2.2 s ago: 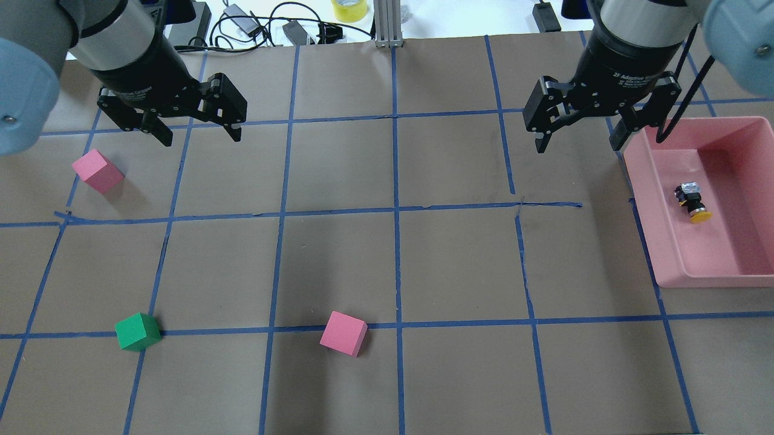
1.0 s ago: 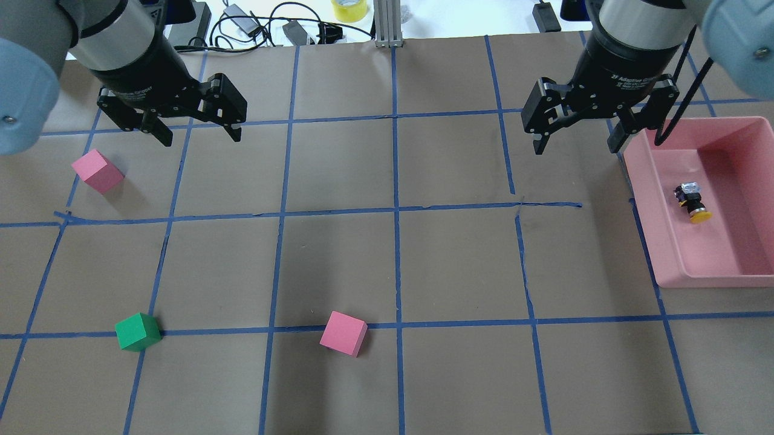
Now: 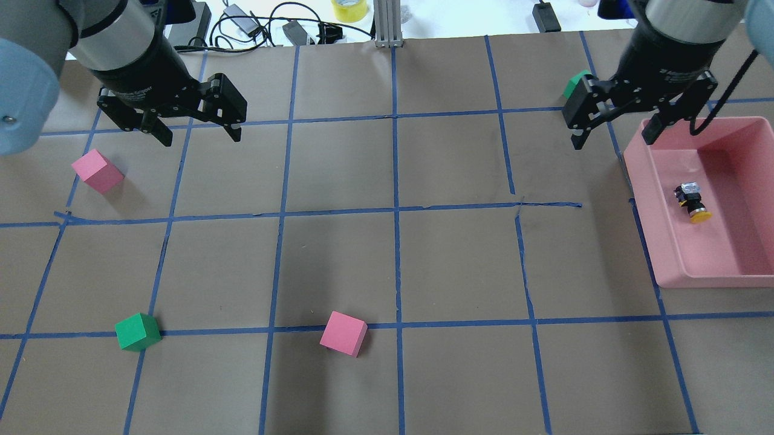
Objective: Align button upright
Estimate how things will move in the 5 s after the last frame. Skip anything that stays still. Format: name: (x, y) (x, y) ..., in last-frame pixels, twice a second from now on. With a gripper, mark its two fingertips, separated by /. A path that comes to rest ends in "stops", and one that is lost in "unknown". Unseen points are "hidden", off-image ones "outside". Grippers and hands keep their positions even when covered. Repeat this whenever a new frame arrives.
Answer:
black push button with yellow cap: (692, 202) (692, 202) (692, 202) (692, 202) (692, 202) (692, 202) (692, 202) (701, 194) (710, 186) (719, 160) (651, 129)
robot's right gripper: (578, 144)/(644, 139) (682, 135)/(741, 131) (710, 142)/(763, 137) (685, 171)/(732, 165) (679, 188)/(726, 183) (681, 199)/(727, 196) (680, 201)/(723, 198) (689, 205)/(706, 205) (704, 190)/(722, 189) (721, 166)/(740, 165) (647, 125)/(666, 122)

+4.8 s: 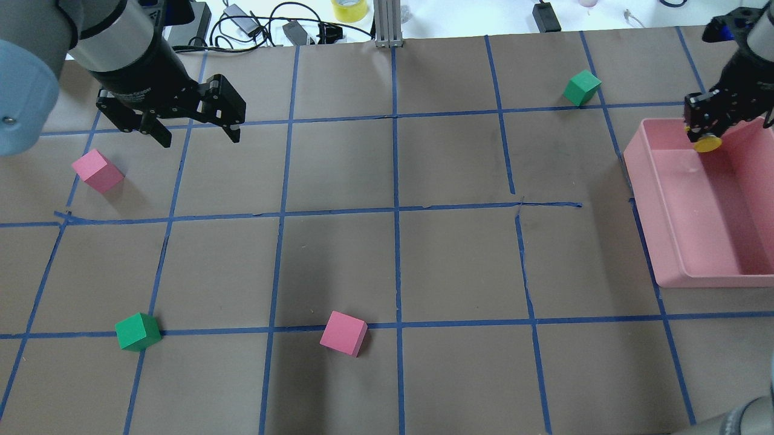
black push button with yellow cap: (703, 132) (559, 125) (451, 145) (400, 159) (388, 166) stops
robot's right gripper: (694, 136)/(713, 134) (552, 127)/(570, 123) (441, 151)/(457, 149) (394, 165)/(409, 164) (384, 172)/(398, 171) (372, 167)/(404, 165) (382, 150)/(425, 142) (454, 117)/(509, 111) (501, 111)/(564, 107) (516, 110)/(580, 107) (531, 119)/(596, 115)

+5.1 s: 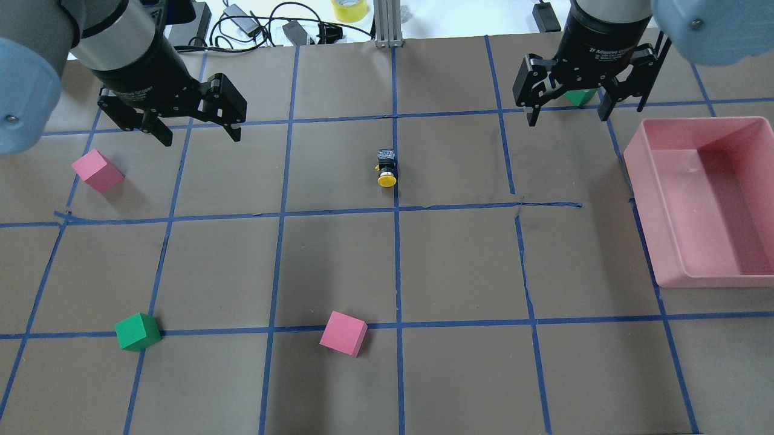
robot's left gripper: (173, 141)/(236, 136) (173, 143)/(236, 137) (189, 160)/(249, 155) (244, 170)/(295, 167) (291, 185)/(336, 185) (334, 186)/(376, 188) (356, 180)/(397, 183) (363, 181)/(402, 183) (369, 177)/(407, 179) (378, 173)/(398, 175) (380, 161)/(398, 162)
robot's right gripper: (534, 121)/(599, 115) (548, 122)/(613, 115) (550, 140)/(616, 135) (549, 139)/(615, 135) (548, 142)/(614, 138) stops

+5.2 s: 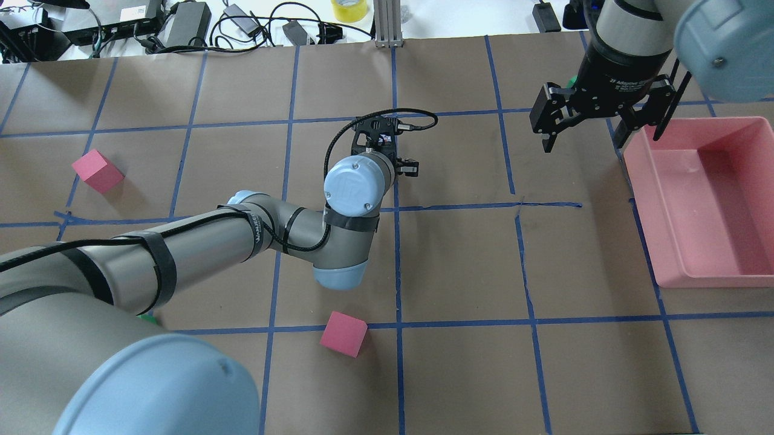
black push button with yellow cap: hidden hidden (394, 181) (395, 193) stops
robot's left gripper: (378, 159)/(396, 159) (380, 169)/(400, 169) (390, 195)/(408, 186) (393, 202)/(406, 188) (395, 201)/(407, 186) (395, 204)/(407, 189) (383, 205)/(410, 171) (348, 179)/(380, 145) (283, 143)/(332, 122) (220, 119)/(279, 116) (206, 121)/(268, 119)

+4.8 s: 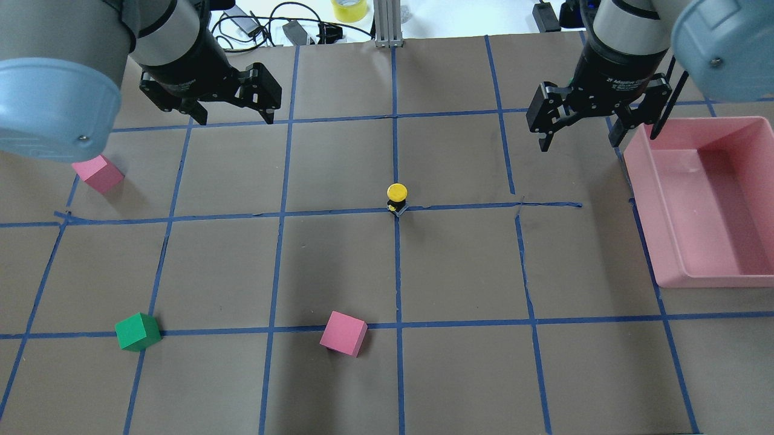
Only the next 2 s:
robot's left gripper: (208, 120)/(269, 118) (204, 125)/(266, 124) (203, 131)/(265, 129) (200, 132)/(261, 130) (196, 135)/(259, 133)

